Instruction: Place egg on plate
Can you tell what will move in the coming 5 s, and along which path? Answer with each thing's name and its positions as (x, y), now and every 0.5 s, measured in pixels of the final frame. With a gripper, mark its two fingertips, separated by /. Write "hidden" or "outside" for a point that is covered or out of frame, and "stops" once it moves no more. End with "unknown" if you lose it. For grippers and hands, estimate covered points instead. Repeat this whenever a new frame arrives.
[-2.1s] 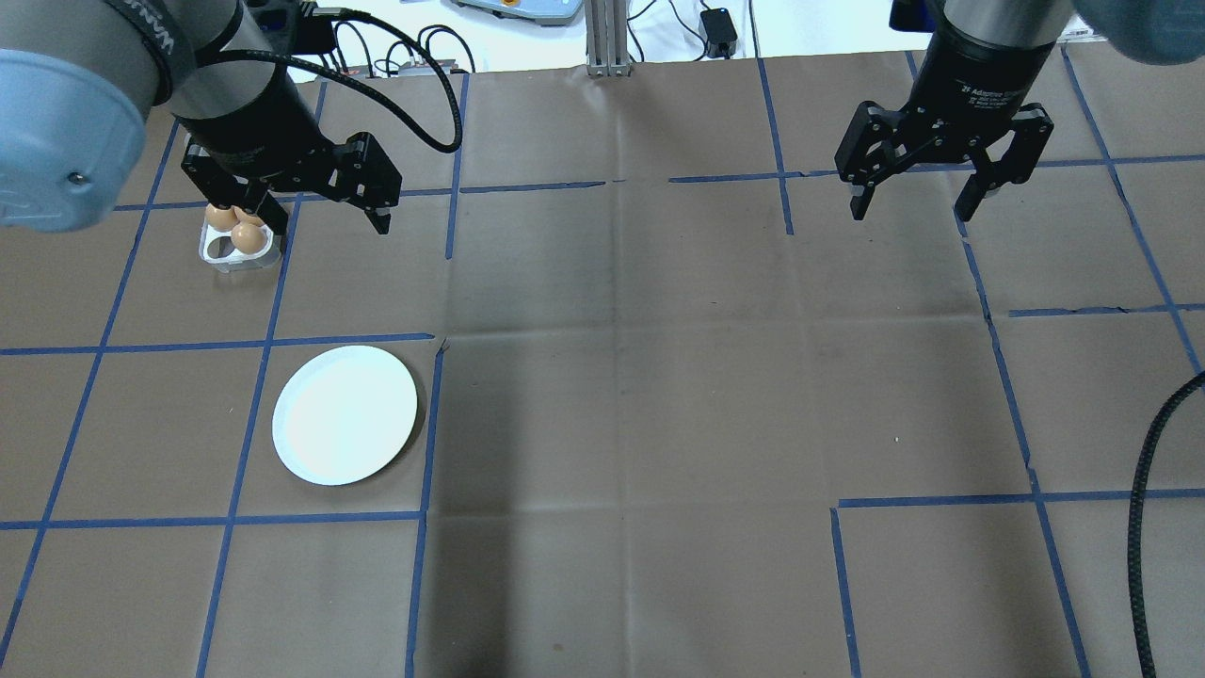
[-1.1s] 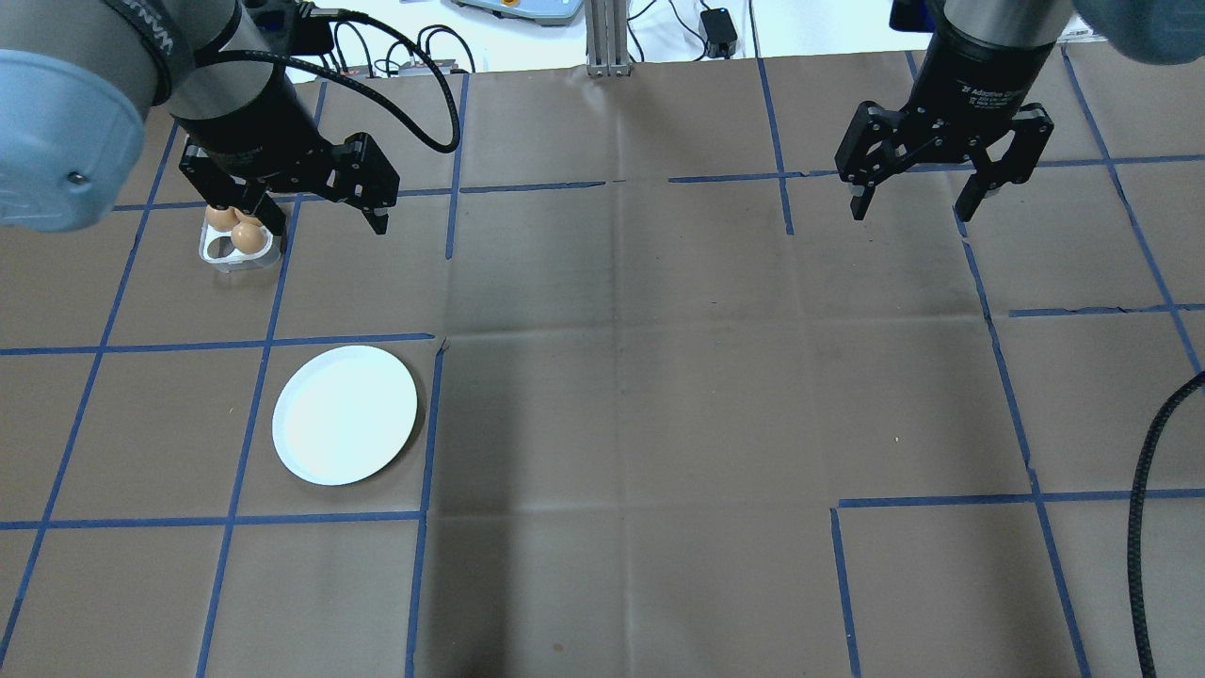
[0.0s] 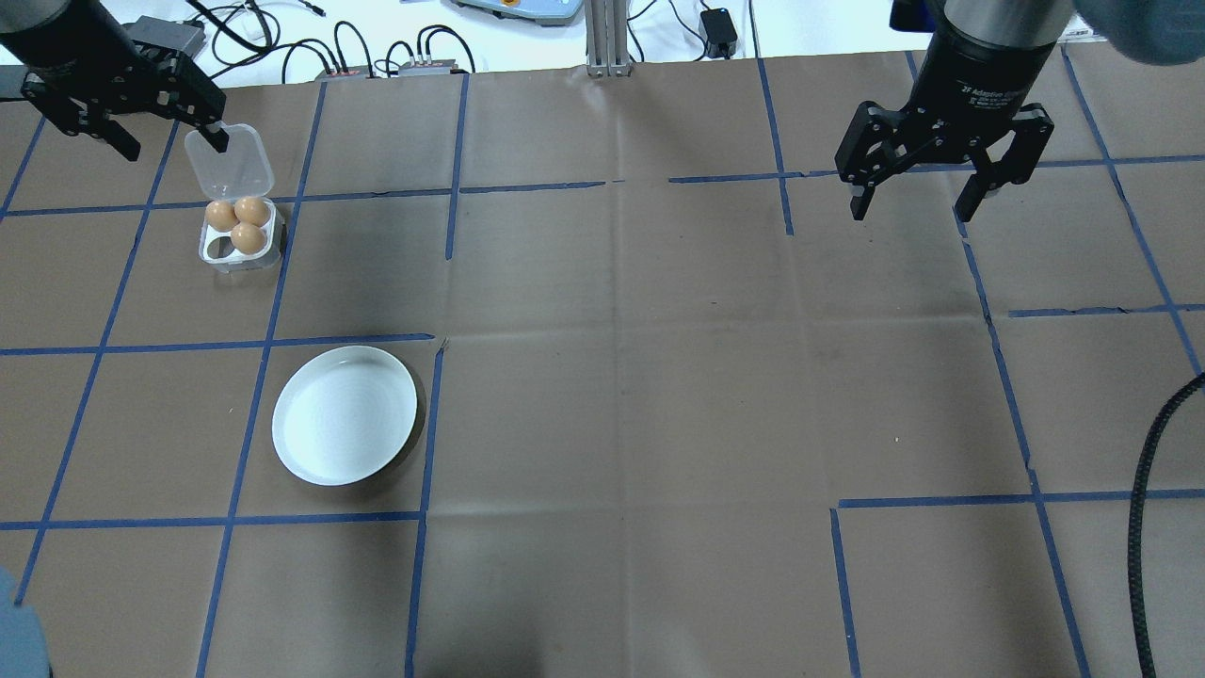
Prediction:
brown egg: (247, 237) (247, 237) (247, 237) (247, 237) (247, 237) (247, 237) (247, 237) (245, 237) (244, 237) (237, 233) (213, 224)
robot's left gripper: (142, 155)/(226, 148) (118, 149)/(190, 152) (168, 182)/(230, 185) (206, 216)/(263, 217) (214, 240)/(272, 242) (215, 243)/(274, 246) (222, 239)/(271, 241) (231, 239)/(266, 241) (242, 238)/(256, 239) (237, 232)/(244, 232) (195, 213)/(203, 213)

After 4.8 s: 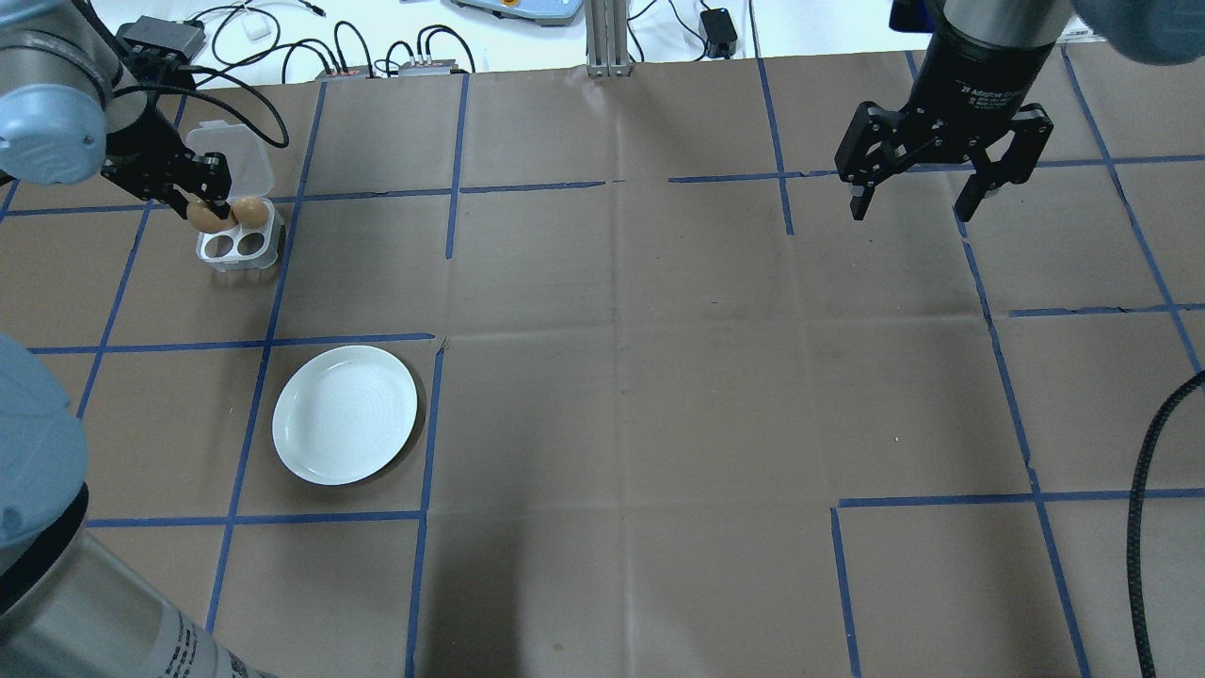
brown egg: (207, 217) (224, 240) (284, 342) (318, 390) (320, 386) (328, 381) (342, 368) stops
robot's left gripper: (207, 216)/(215, 216) (218, 235)/(226, 235) (284, 341)/(292, 340) (307, 395)/(338, 391) (289, 393)/(357, 385) (258, 356)/(332, 348) (223, 298)/(299, 292) (186, 224)/(255, 236) (158, 180)/(209, 209) (177, 160)/(204, 201) (192, 182)/(211, 223)

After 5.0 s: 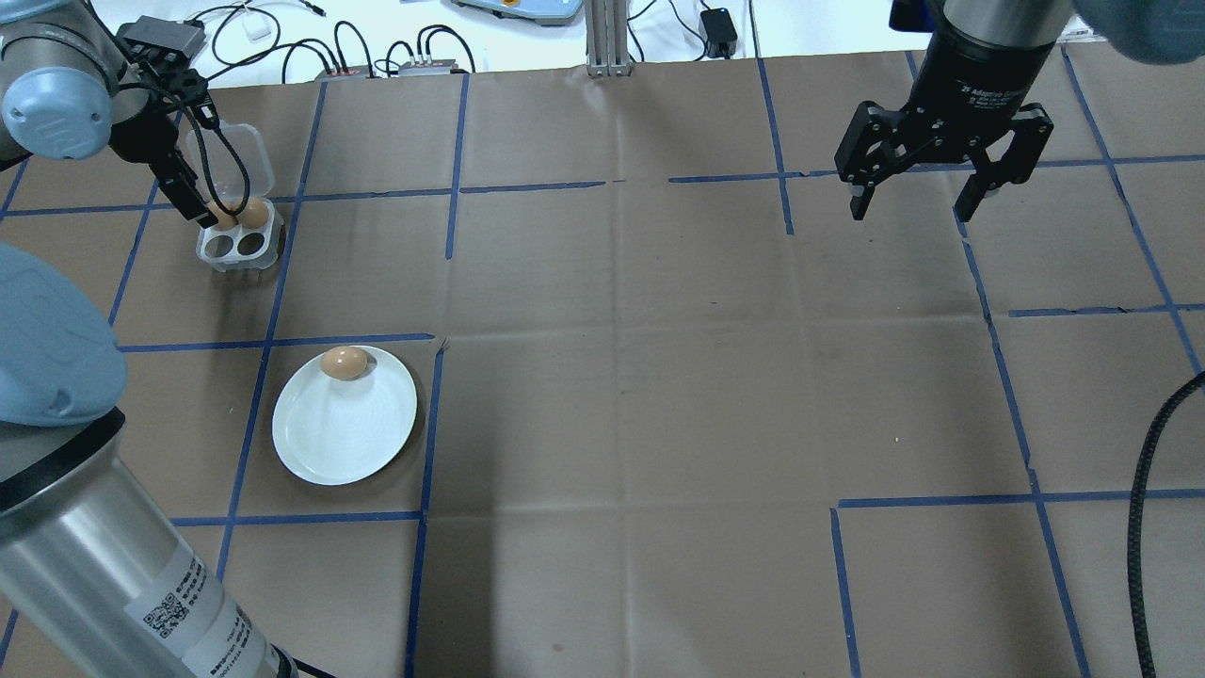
brown egg: (220, 217) (220, 217) (220, 217) (221, 215) (219, 208) (205, 194) (192, 210) (230, 285) (317, 392) (340, 412) (342, 402)
robot's left gripper: (191, 181)/(210, 222) (205, 194)/(222, 234) (211, 199)/(226, 230) (216, 205)/(226, 226) (217, 206)/(223, 218) (199, 188)/(206, 200) (179, 205)/(189, 214) (241, 310)/(256, 312) (316, 394)/(332, 394) (306, 405)/(374, 403) (298, 377)/(368, 374)

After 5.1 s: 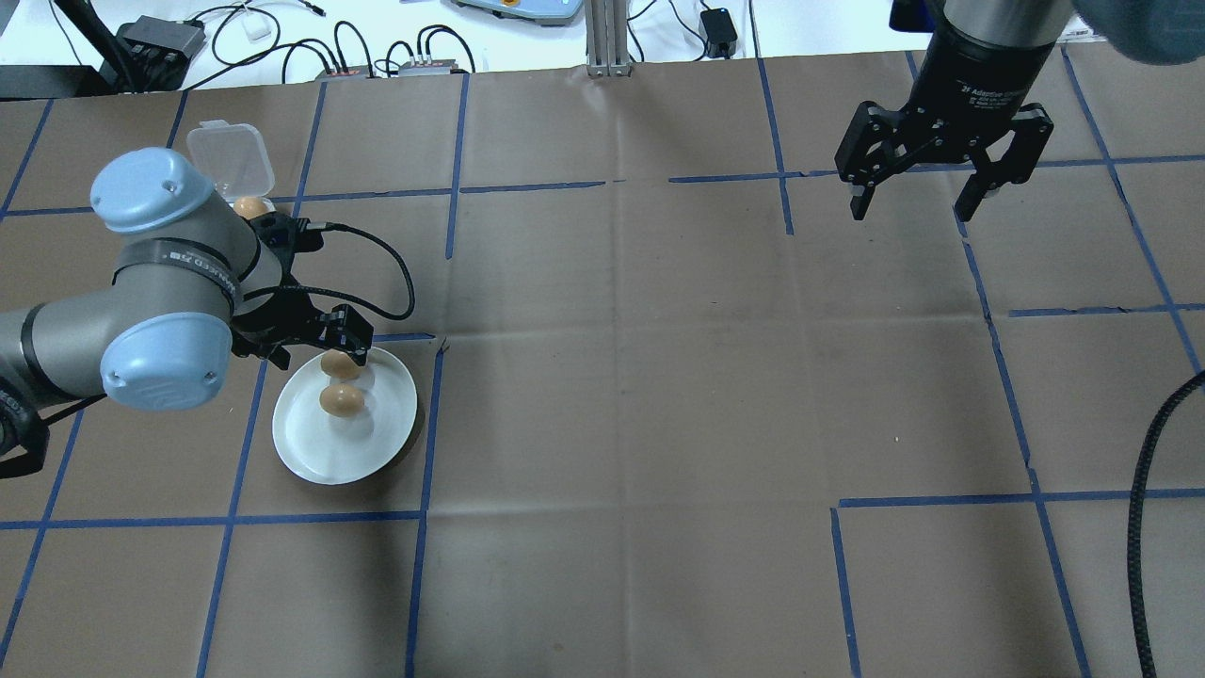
brown egg: (250, 213) hidden (250, 213) (250, 213) (250, 213) (250, 213) (250, 213) (250, 212) (248, 211) (235, 205) (212, 198)
robot's left gripper: (290, 364)/(361, 361) (245, 297)/(324, 288) (219, 231)/(293, 221) (186, 174)/(252, 165) (215, 190)/(273, 185) (224, 205)/(277, 201) (228, 214)/(274, 211) (239, 216)/(268, 214) (245, 212)/(255, 211) (221, 195)/(230, 194) (225, 226)/(234, 224)

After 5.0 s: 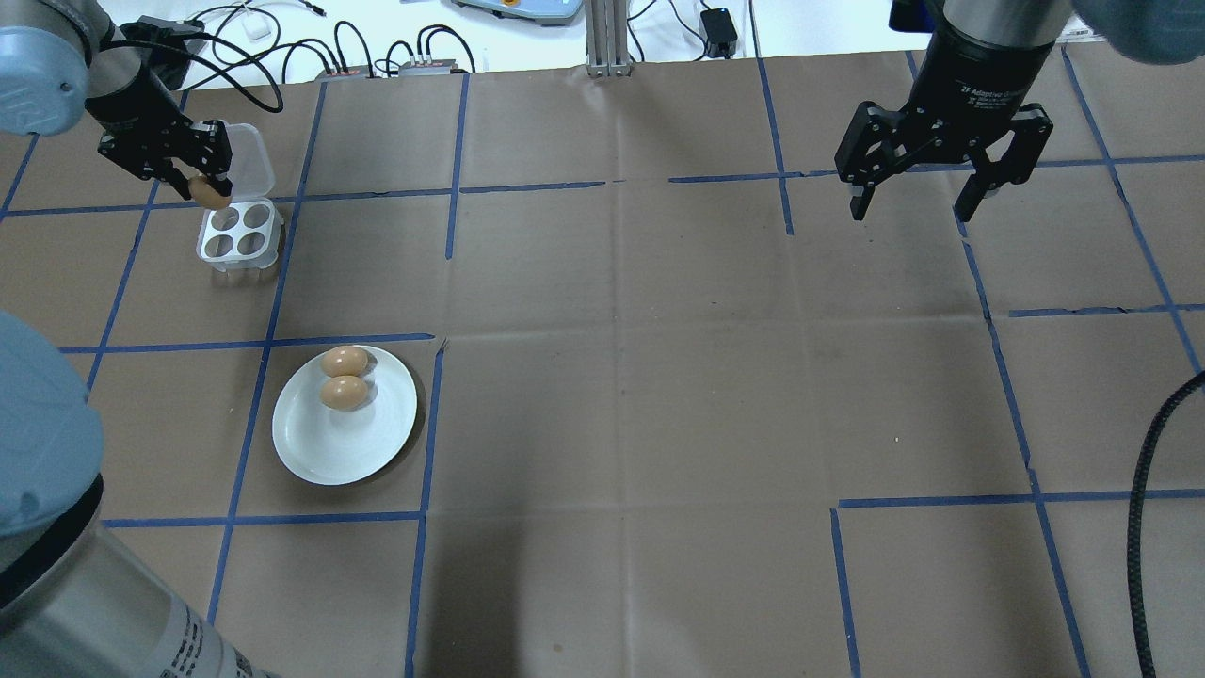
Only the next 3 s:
brown egg: (209, 192) (260, 288) (302, 371) (307, 378) stops
robot's left gripper: (222, 220)/(230, 219) (276, 332)/(286, 330) (273, 378)/(331, 369) (246, 365)/(318, 355) (211, 316)/(291, 303) (253, 265)/(340, 251) (299, 260)/(392, 248)

